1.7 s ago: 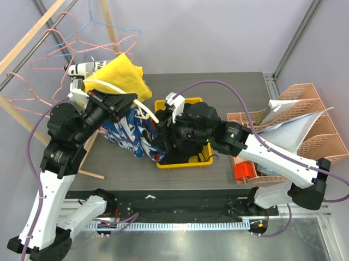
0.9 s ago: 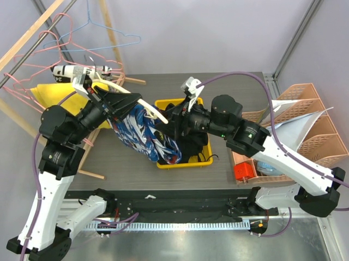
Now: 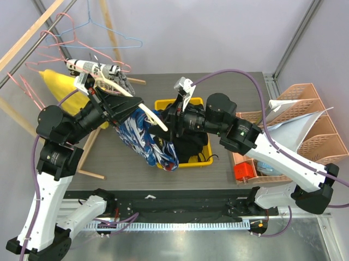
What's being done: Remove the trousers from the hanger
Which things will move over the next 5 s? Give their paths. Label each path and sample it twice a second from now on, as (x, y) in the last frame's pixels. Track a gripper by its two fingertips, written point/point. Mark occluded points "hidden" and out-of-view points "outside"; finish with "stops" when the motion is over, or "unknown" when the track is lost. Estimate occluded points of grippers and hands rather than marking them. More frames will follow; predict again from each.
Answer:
blue patterned trousers: (145, 136) (144, 136) (146, 132) (156, 115) (155, 101) (166, 122) (178, 109) (190, 100) (192, 99) (194, 99) (192, 107)
cream plastic hanger: (132, 101) (131, 102) (129, 104) (127, 109) (145, 103) (154, 123) (162, 111) (178, 108) (183, 122) (175, 165) (169, 194)
yellow trousers: (74, 98) (82, 97) (88, 96) (76, 101) (86, 102) (82, 100) (85, 100) stops
pink wire hanger: (68, 63) (72, 59) (74, 59) (66, 68) (72, 70) (70, 67) (72, 68) stops
black-and-white printed trousers: (101, 76) (95, 75) (95, 74) (92, 76) (97, 76) (97, 77) (101, 79) stops
robot's left gripper: (141, 99)/(141, 99) (141, 99)/(141, 99) (137, 105)/(137, 105) (134, 130)/(134, 130) (130, 140)/(130, 140) (127, 140)/(122, 133) (136, 105)/(134, 92) (155, 106)/(160, 98) (179, 124)/(182, 111) (170, 131)/(175, 120) (138, 144)/(143, 139)
robot's right gripper: (148, 129)/(156, 116) (142, 124)/(150, 113) (147, 113)/(148, 112) (164, 95)/(165, 94) (151, 70)/(151, 70) (169, 91)/(169, 91) (169, 72)/(169, 72) (185, 64)/(185, 64) (191, 63)/(191, 63) (199, 61)/(200, 61) (183, 76)/(183, 76)

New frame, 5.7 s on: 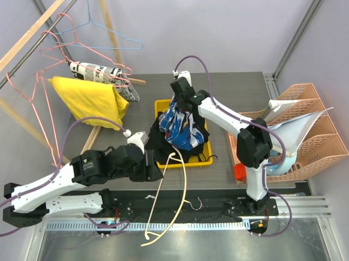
blue patterned trousers: (181, 125) (183, 123) (185, 121) (186, 119) (192, 117) (208, 116) stops
cream plastic hanger: (170, 197) (170, 197) (171, 197) (175, 195) (181, 176) (191, 125) (181, 103) (191, 101) (188, 111) (154, 107) (116, 100)
yellow trousers: (92, 102) (88, 102) (89, 102) (83, 100) (80, 100) (84, 101) (82, 101) (88, 102) (81, 100) stops
pink wire hanger: (79, 69) (75, 69) (76, 69) (72, 68) (71, 68) (73, 68) (70, 69) (75, 69) (71, 68) stops
black-and-white printed trousers: (105, 78) (100, 77) (100, 77) (96, 77) (95, 77) (97, 77) (95, 77) (100, 77) (94, 77) stops
robot's left gripper: (151, 175)/(162, 175) (166, 191)/(181, 197) (174, 201)/(187, 207) (181, 206)/(182, 207) (210, 182)/(210, 182) (215, 116)/(215, 116) (202, 86)/(202, 86) (176, 101)/(178, 99) (164, 137)/(165, 139) (160, 178)/(162, 184) (156, 190)/(159, 195)
robot's right gripper: (184, 103)/(185, 103) (186, 114)/(203, 111) (205, 126)/(225, 124) (209, 131)/(229, 129) (217, 133)/(235, 129) (229, 152)/(235, 139) (212, 136)/(217, 131) (219, 125)/(220, 124) (210, 130)/(212, 129) (179, 126)/(181, 125) (140, 111)/(141, 109)

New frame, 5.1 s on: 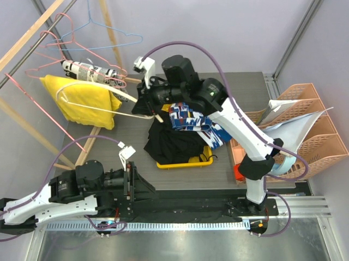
cream plastic hanger: (107, 98) (77, 90) (54, 86) (46, 88) (44, 95) (62, 97) (87, 96) (113, 98) (138, 105) (140, 103) (136, 109)
robot's left gripper: (156, 190)/(159, 195) (148, 194)/(151, 197) (144, 193)/(147, 196) (145, 193)/(149, 196) (145, 193)/(149, 195) (147, 193)/(152, 195) (147, 177)/(148, 182) (177, 142)/(184, 151) (165, 101)/(173, 97) (156, 112)/(161, 103) (156, 111)/(159, 106)
robot's right gripper: (133, 112)/(134, 110) (98, 111)/(100, 109) (79, 107)/(81, 105) (76, 113)/(77, 110) (72, 119)/(74, 117) (79, 122)/(80, 120) (94, 117)/(96, 115) (137, 115)/(139, 113) (160, 124)/(161, 123) (161, 123)/(163, 121) (157, 130)/(158, 129)

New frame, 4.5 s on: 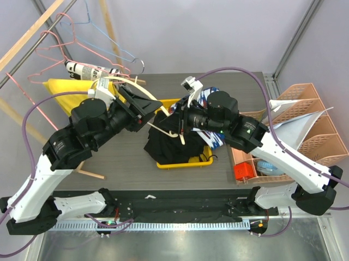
cream plastic hanger: (140, 103) (135, 110) (119, 117) (109, 109) (96, 94) (92, 79) (92, 71) (81, 73) (71, 75) (66, 85) (60, 97)
robot's left gripper: (154, 112)/(160, 103) (156, 111)/(158, 108) (143, 113)/(143, 113) (132, 99)/(132, 99) (101, 76)/(101, 76) (103, 57)/(103, 57) (96, 53)/(96, 53) (95, 54)/(95, 54) (85, 60)/(85, 60) (81, 68)/(81, 68) (72, 79)/(72, 79)
robot's right gripper: (161, 123)/(162, 122) (156, 130)/(158, 129) (145, 134)/(146, 133) (157, 122)/(174, 111) (177, 120)/(197, 111) (173, 122)/(193, 113) (172, 122)/(192, 113) (171, 123)/(191, 113) stops

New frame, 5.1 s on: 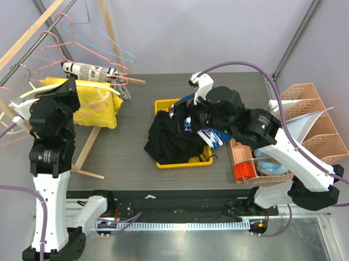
cream plastic hanger: (59, 98) (55, 95) (49, 97) (44, 101) (44, 99) (44, 98) stops
yellow trousers: (85, 101) (85, 101) (88, 102) (84, 101) (87, 102) (85, 101) (85, 101) (87, 101) (84, 102) (82, 102) (95, 95)
pink wire hanger: (73, 69) (73, 69) (75, 70) (72, 69) (74, 70) (73, 69) (72, 69) (74, 69) (72, 70) (71, 70) (84, 61)
black-and-white printed trousers: (98, 77) (98, 77) (100, 77) (97, 77) (99, 77) (98, 77) (97, 77) (99, 77) (97, 77) (97, 77) (111, 78)
robot's left gripper: (71, 80)/(71, 80) (80, 88)/(75, 74) (90, 94)/(86, 80) (103, 66)/(106, 52) (74, 72)/(78, 56) (75, 73)/(78, 58) (84, 75)/(87, 61) (88, 70)/(90, 61) (95, 68)/(96, 67) (95, 68)/(95, 68) (104, 65)/(104, 65)
robot's right gripper: (169, 123)/(188, 113) (167, 124)/(186, 114) (172, 125)/(191, 118) (152, 128)/(172, 123) (145, 105)/(163, 102) (148, 111)/(166, 107) (157, 109)/(175, 105) (159, 110)/(177, 106) (164, 107)/(182, 104) (165, 110)/(184, 105) (167, 111)/(185, 106)

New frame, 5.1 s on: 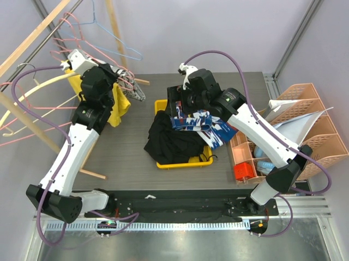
yellow trousers: (98, 94) (105, 93) (94, 82) (101, 91) (101, 90) (97, 89) (95, 90) (93, 92) (89, 97) (84, 100) (80, 103)
pink wire hanger: (87, 59) (92, 57) (85, 53) (89, 54) (89, 54) (86, 54) (84, 55) (83, 57) (79, 61) (76, 62) (74, 63)
black-and-white printed trousers: (115, 78) (120, 81) (104, 71) (112, 74) (113, 74) (109, 73) (108, 73) (107, 74) (104, 77) (105, 80) (104, 83)
robot's left gripper: (106, 64)/(106, 64) (95, 59)/(95, 59) (88, 68)/(99, 61) (85, 60)/(98, 49) (99, 62)/(109, 50) (93, 64)/(100, 53) (89, 72)/(96, 58) (93, 69)/(98, 58) (96, 68)/(96, 68) stops
robot's right gripper: (167, 111)/(185, 106) (169, 113)/(187, 107) (163, 115)/(181, 110) (139, 93)/(154, 92) (122, 78)/(130, 76) (120, 77)/(121, 77) (117, 77)/(119, 76) (115, 81)/(116, 81) (113, 86)/(114, 86) (111, 86)/(111, 86) (109, 87)/(110, 87)

